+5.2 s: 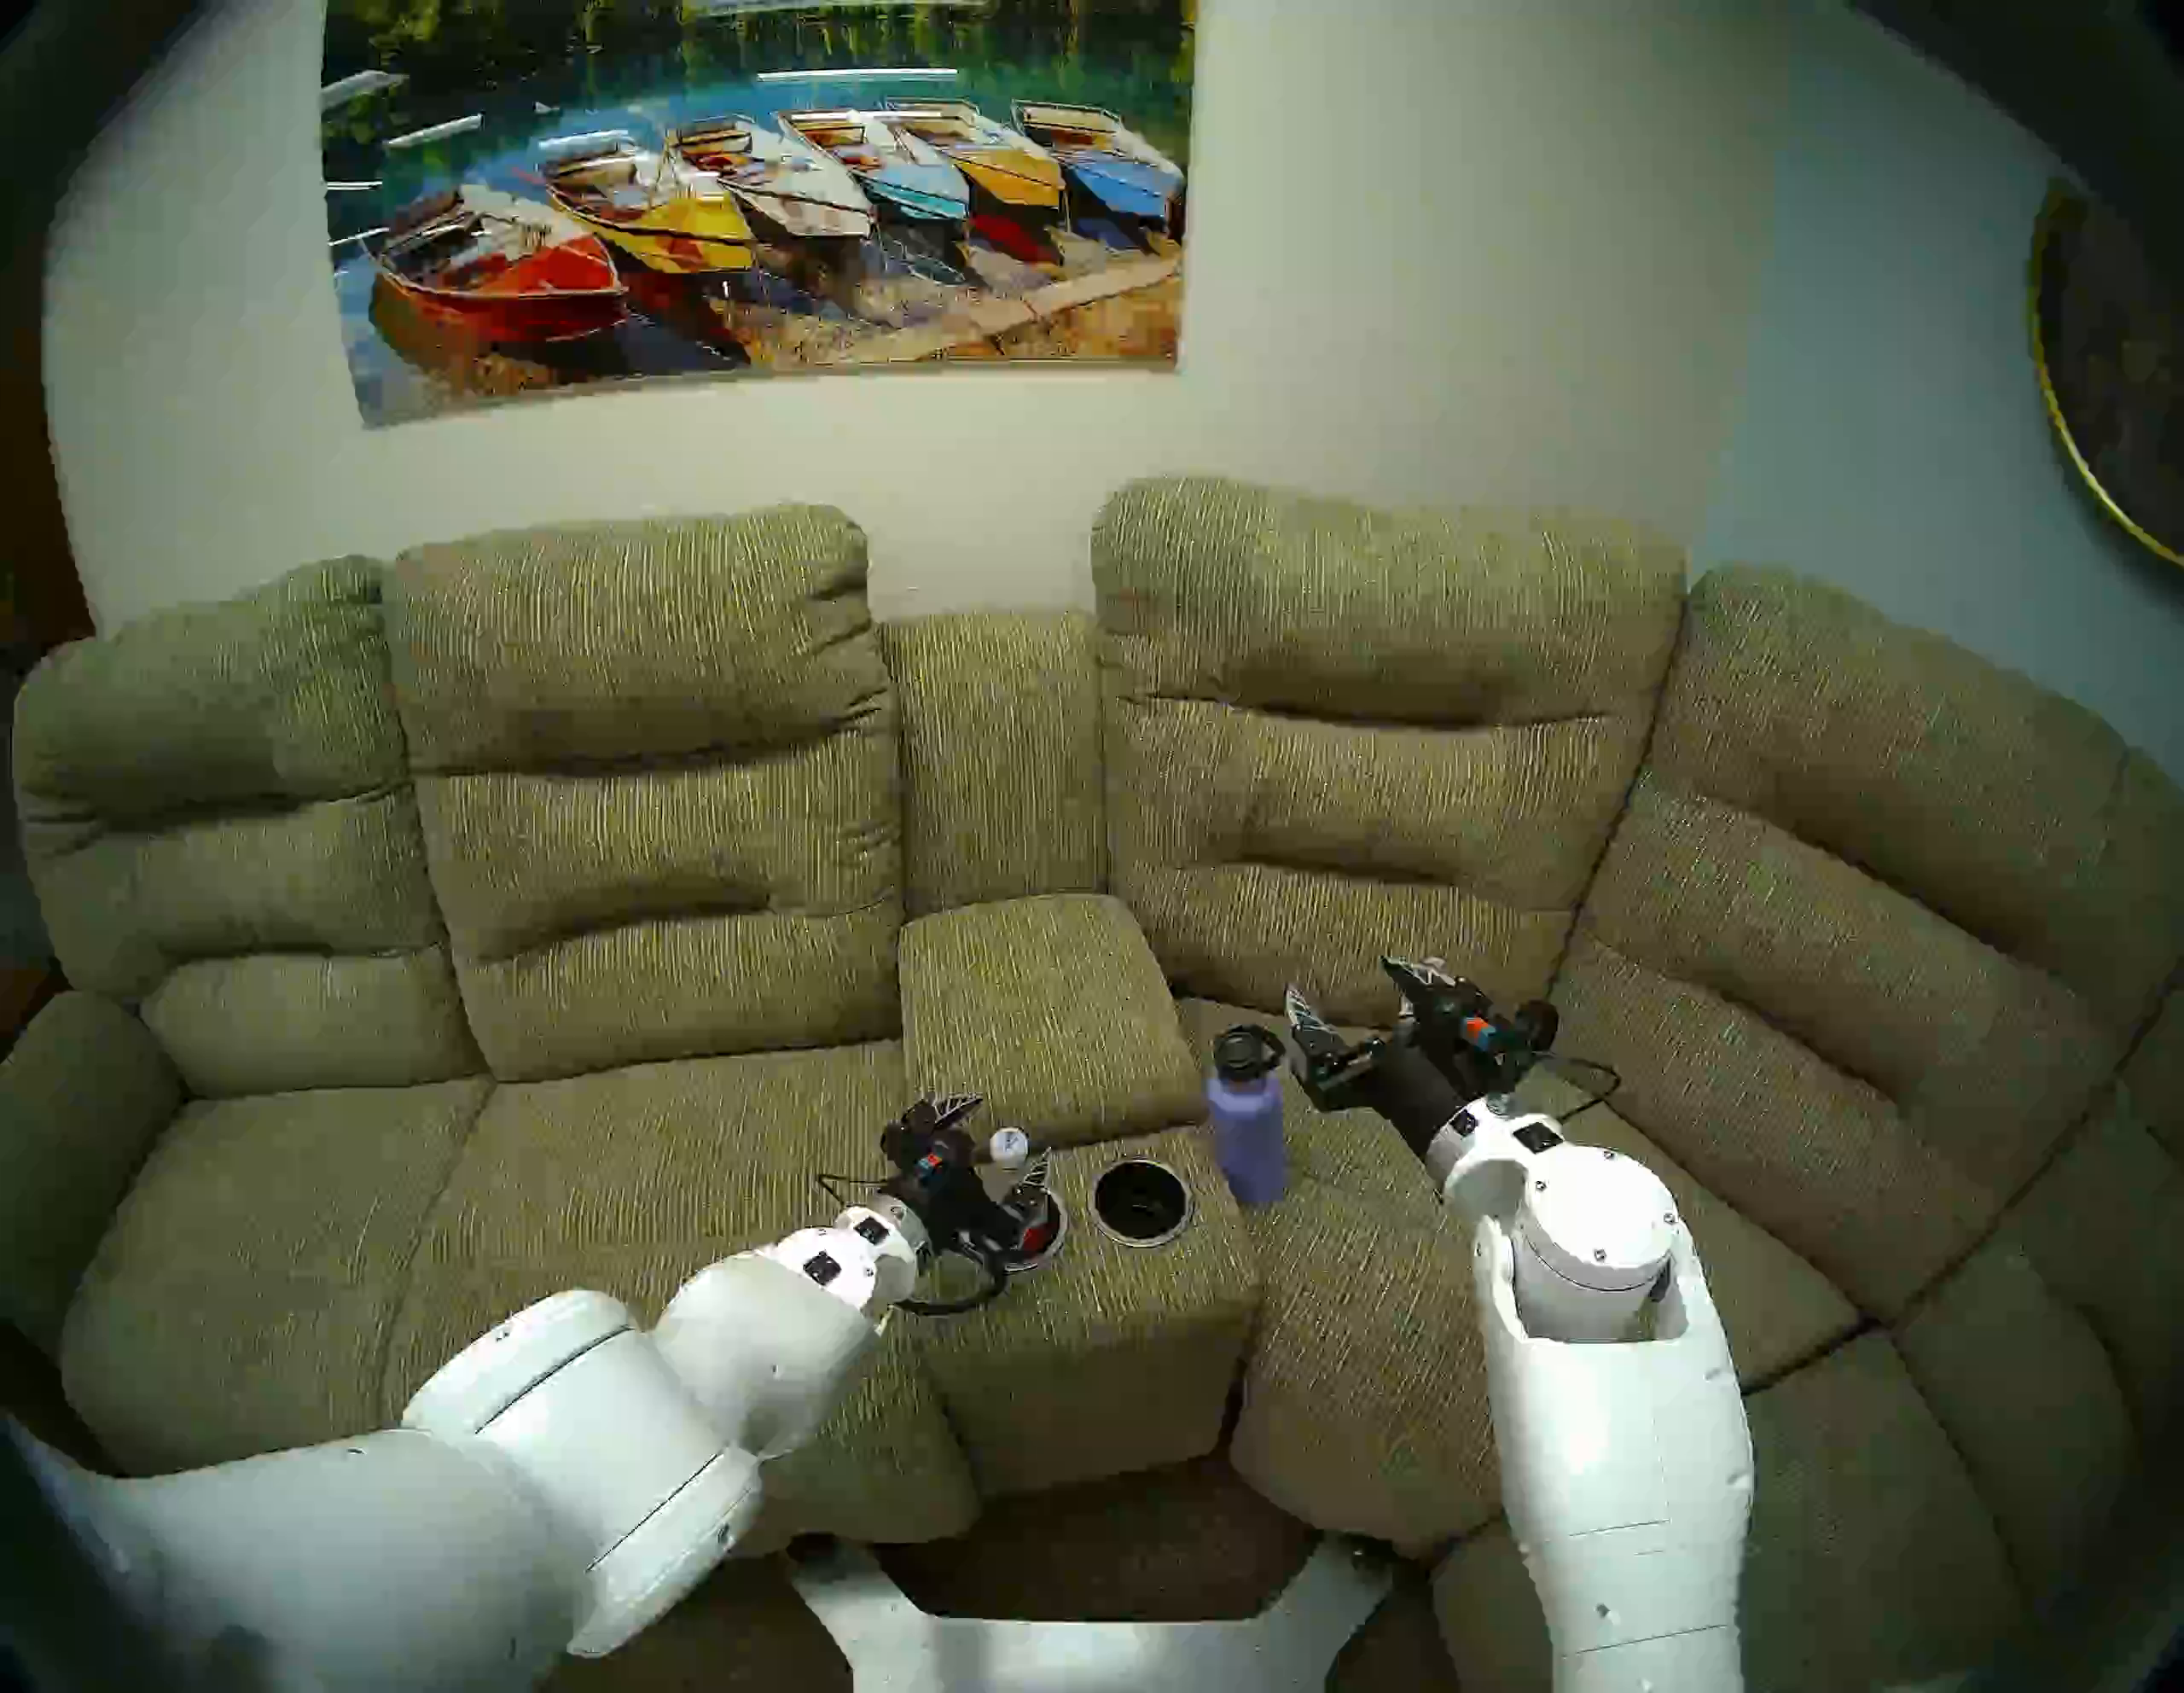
plastic bottle with Pepsi label: (1014, 1202) (1014, 1198) (1007, 1184) (962, 1122) (890, 1068) (828, 1076) (792, 1121) (809, 1142) (838, 1158) (860, 1167) (870, 1165)
robot's left gripper: (983, 1101)/(1048, 1148) (1015, 1118)/(1038, 1133) (996, 1094)/(1020, 1109) (958, 1009)/(983, 1024) (883, 960)/(909, 973) (810, 978)/(837, 991) (769, 1017)/(797, 1028) (796, 1076)/(822, 1089) (841, 1071)/(866, 1084) (867, 1082)/(891, 1096) (846, 1060)/(911, 1097)

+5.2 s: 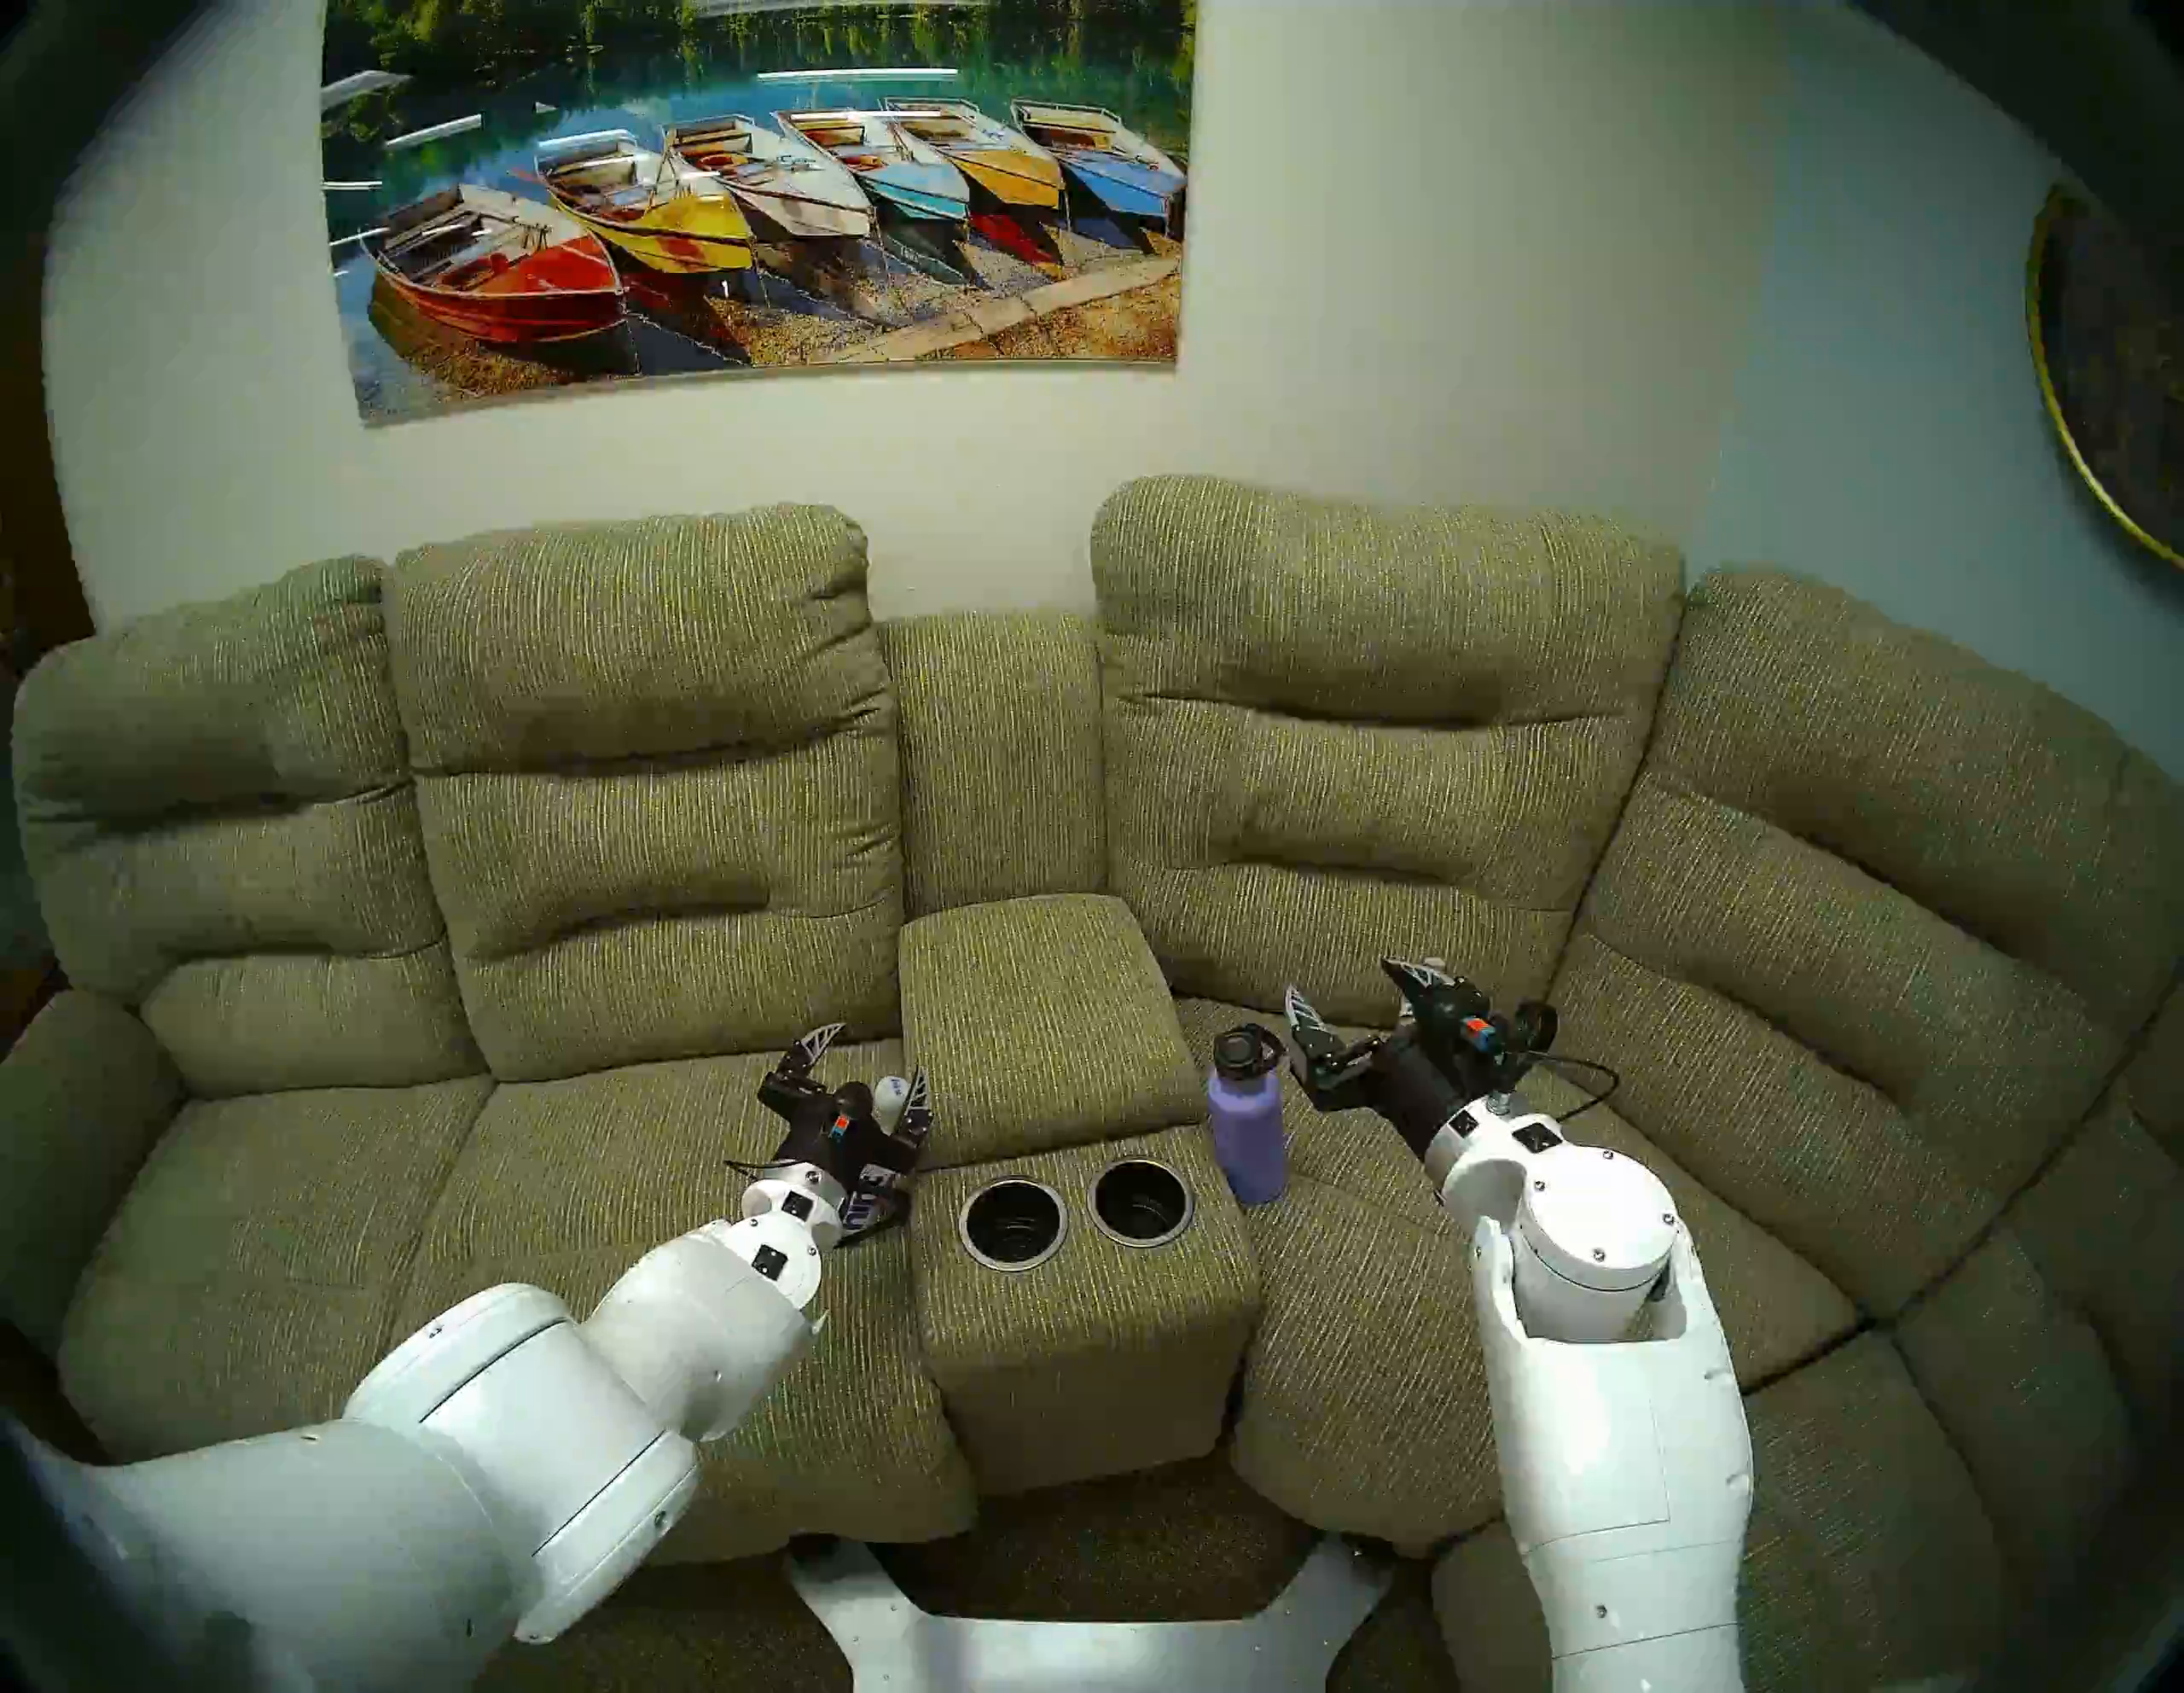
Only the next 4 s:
robot's left gripper: (846, 1030)/(919, 1068) (843, 967)/(926, 998) (864, 996)/(948, 1030) (865, 994)/(952, 1030) (860, 1000)/(949, 1038) (858, 1014)/(946, 1051) (858, 1030)/(944, 1064) (843, 1043)/(932, 1074) (831, 1054)/(921, 1084)

